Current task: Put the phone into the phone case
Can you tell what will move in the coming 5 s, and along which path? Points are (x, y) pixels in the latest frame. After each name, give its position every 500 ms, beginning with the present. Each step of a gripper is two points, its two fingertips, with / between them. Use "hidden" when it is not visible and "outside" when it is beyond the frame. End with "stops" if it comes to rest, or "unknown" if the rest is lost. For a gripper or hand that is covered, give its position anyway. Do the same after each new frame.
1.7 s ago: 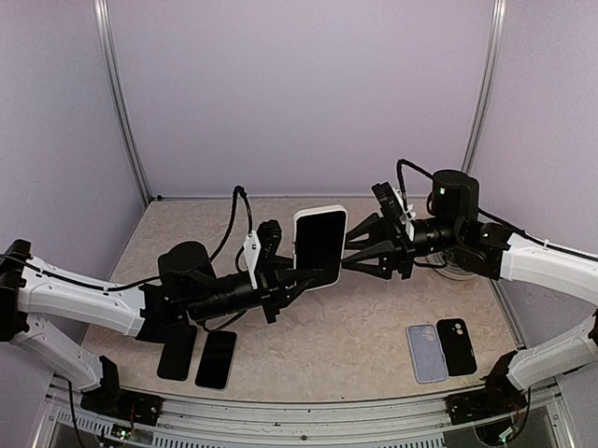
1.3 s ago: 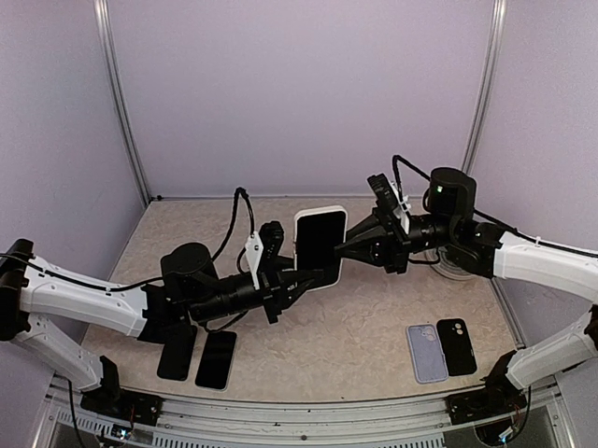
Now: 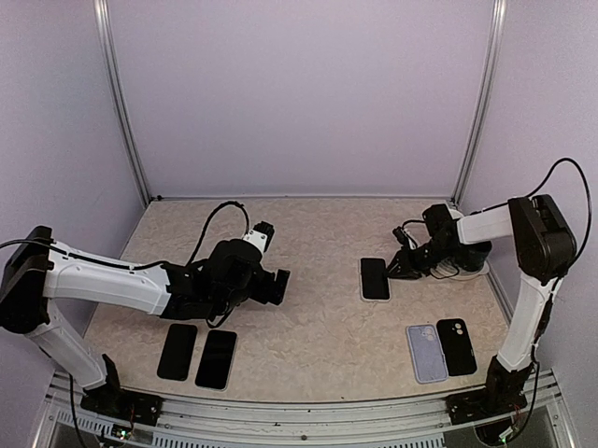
lavender phone case: (426, 353) (426, 353) (426, 353) (423, 352) (398, 337) (340, 319) (334, 317) stops
black-screen phone: (216, 359) (216, 359) (216, 359) (216, 359) (216, 359) (216, 359) (218, 362) (242, 369) (256, 370) (263, 371) (284, 365)
robot's left gripper: (250, 260)/(288, 274) (242, 268)/(280, 283) (237, 283)/(274, 296) (228, 296)/(266, 308) (215, 319)/(253, 330) (203, 342)/(240, 351) (203, 360)/(240, 372) (222, 373)/(255, 386) (220, 368)/(251, 383) (208, 379)/(229, 389) (253, 370)/(271, 384)
robot's right gripper: (387, 273)/(391, 275) (396, 264)/(405, 263) (410, 337)/(428, 333) (410, 352)/(415, 351) (385, 329)/(385, 329) (324, 312)/(324, 312) (309, 310)/(318, 310) (314, 296)/(325, 294) (309, 313)/(318, 310) (290, 359)/(294, 356) (295, 331)/(299, 329)

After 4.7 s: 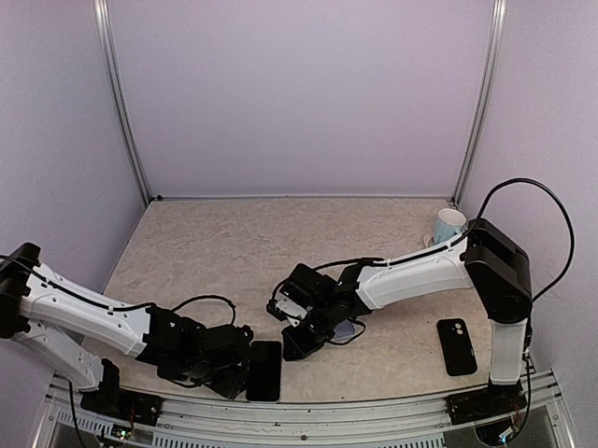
black-screen phone: (264, 371) (293, 362) (305, 358) (305, 358) (305, 358) (305, 358) (302, 357) (282, 351) stops
robot's left gripper: (226, 377)/(245, 388) (266, 365)/(282, 380) (268, 356)/(284, 375) (201, 290)/(233, 299) (193, 279)/(230, 282) (197, 278)/(234, 281) (197, 277)/(234, 281) (203, 271)/(240, 274) (203, 285)/(239, 288) (194, 281)/(231, 282) (195, 282)/(231, 283)
robot's right gripper: (286, 356)/(291, 354) (303, 324)/(309, 322) (318, 310)/(326, 308) (283, 333)/(314, 318) (281, 358)/(315, 336) (289, 363)/(319, 342) (290, 363)/(313, 346) (281, 323)/(297, 314) (262, 332)/(292, 310) (268, 361)/(296, 334) (274, 367)/(296, 347)

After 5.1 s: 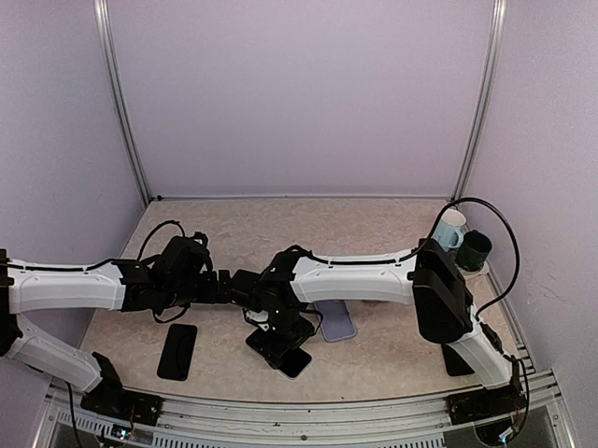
black-screen phone: (278, 352) (311, 374) (313, 374) (313, 374) (314, 372) (311, 366) (302, 350) (304, 320) (326, 297) (330, 305) (333, 313)
robot's right gripper: (276, 367)/(297, 348) (319, 394)/(345, 372) (289, 383)/(323, 358) (303, 392)/(334, 366) (306, 383)/(329, 364) (301, 376)/(324, 357) (294, 362)/(318, 344) (290, 329)/(316, 317) (314, 302)/(342, 295) (321, 313)/(350, 306) (320, 314)/(348, 308)

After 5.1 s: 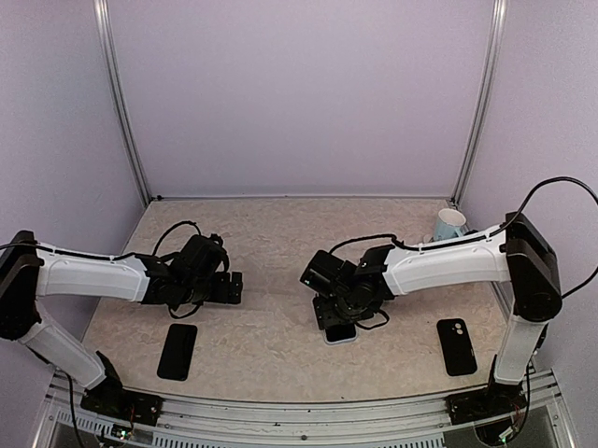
lavender phone case: (335, 319) (335, 321) (336, 322) (336, 322) (336, 322) (334, 320) (334, 315) (334, 309) (336, 305) (334, 302) (329, 301)
black-screen phone: (335, 315) (335, 318) (336, 320) (336, 320) (336, 320) (334, 318) (334, 313) (334, 307) (336, 303) (334, 300) (329, 299)
robot's left gripper: (205, 283)/(241, 286) (206, 284)/(241, 287) (206, 284)/(242, 287) (206, 284)/(242, 288) (213, 280)/(249, 282) (248, 277)/(282, 276) (292, 296)/(318, 287) (314, 297)/(324, 291) (321, 291)/(326, 288) (321, 285)/(326, 284) (313, 281)/(318, 281)
robot's right gripper: (322, 317)/(350, 311) (322, 322)/(350, 317) (323, 332)/(362, 323) (324, 335)/(352, 328) (324, 334)/(352, 327) (327, 334)/(354, 325) (327, 330)/(353, 322) (323, 324)/(349, 315) (325, 323)/(350, 314) (318, 323)/(350, 310) (317, 331)/(346, 313)

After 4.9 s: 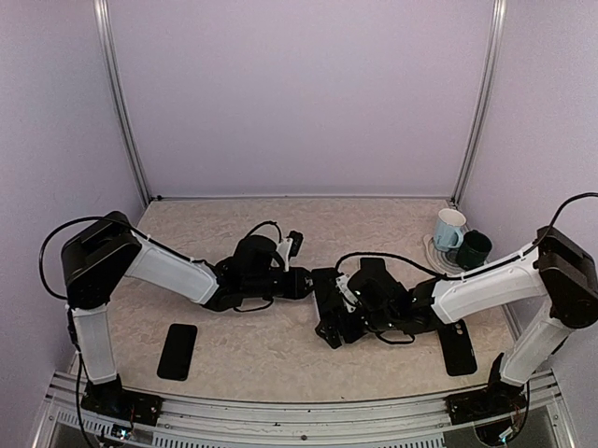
lavender phone case: (330, 301) (325, 301) (321, 304) (320, 304) (320, 304) (321, 303) (326, 300) (331, 301) (330, 303) (328, 302) (331, 288)
black-screen phone: (330, 299) (325, 300) (322, 306) (321, 307) (321, 307) (321, 307) (327, 304) (331, 305) (330, 306) (328, 305) (331, 291)
robot's left gripper: (314, 281)/(319, 282) (311, 282)/(315, 284) (309, 293)/(312, 297) (309, 294)/(311, 298) (309, 294)/(311, 298) (313, 291)/(319, 304) (317, 279)/(329, 309) (327, 284)/(330, 298) (332, 293)/(333, 296) (327, 286)/(328, 290) (314, 267)/(324, 298)
robot's right gripper: (316, 331)/(347, 314) (344, 311)/(362, 292) (344, 301)/(348, 280) (328, 310)/(328, 296) (327, 310)/(327, 306) (327, 311)/(327, 307) (334, 303)/(334, 299) (338, 310)/(338, 307) (339, 317)/(340, 303) (336, 309)/(336, 305) (342, 293)/(342, 290)

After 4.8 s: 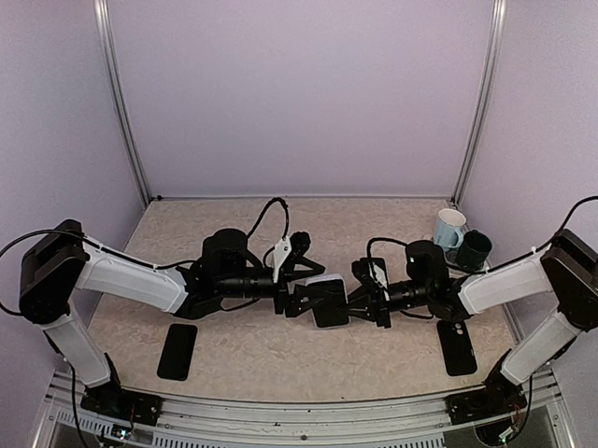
lavender phone case: (328, 301) (336, 263) (343, 252) (345, 243) (342, 234) (338, 212) (330, 265) (334, 272) (336, 278) stops
black-screen phone: (329, 303) (336, 266) (343, 254) (345, 245) (342, 235) (338, 212) (330, 264) (334, 271) (336, 277) stops
robot's left gripper: (323, 271)/(330, 296) (324, 275)/(327, 284) (330, 264)/(337, 292) (353, 272)/(355, 279) (357, 261)/(363, 283) (288, 267)/(318, 288) (244, 251)/(283, 262) (227, 255)/(265, 263) (220, 254)/(258, 261) (218, 259)/(257, 266) (226, 249)/(266, 257)
robot's right gripper: (338, 309)/(338, 306) (344, 275)/(344, 272) (352, 264)/(351, 261) (352, 260)/(351, 256) (352, 253)/(352, 249) (347, 213)/(349, 212) (334, 273)/(336, 273) (339, 272)/(346, 274) (357, 254)/(366, 254) (420, 322)/(438, 320) (434, 335)/(445, 335)

